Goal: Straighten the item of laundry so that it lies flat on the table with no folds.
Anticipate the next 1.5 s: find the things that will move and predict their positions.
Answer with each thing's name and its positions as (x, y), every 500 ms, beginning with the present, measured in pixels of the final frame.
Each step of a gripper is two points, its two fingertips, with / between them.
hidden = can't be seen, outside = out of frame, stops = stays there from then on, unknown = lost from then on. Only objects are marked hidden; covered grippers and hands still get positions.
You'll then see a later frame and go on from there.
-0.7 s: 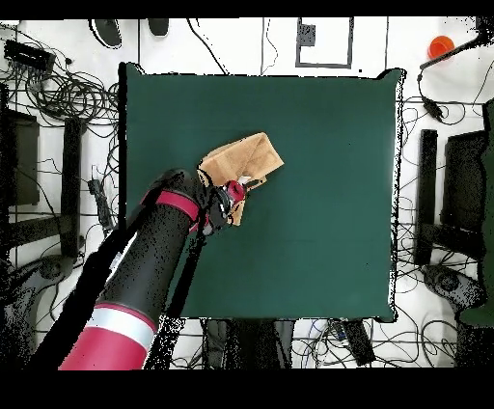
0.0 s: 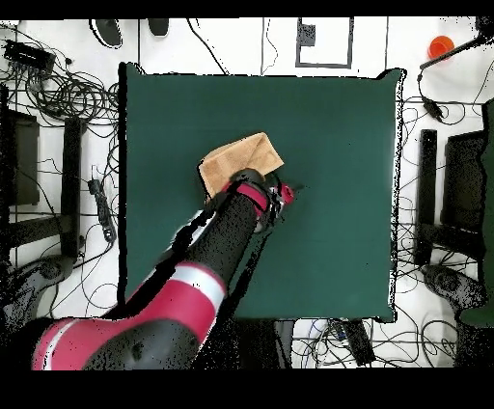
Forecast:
gripper: (291, 194)/(301, 188) (318, 184)/(328, 178) (353, 170)/(363, 164) (377, 160)/(387, 153)

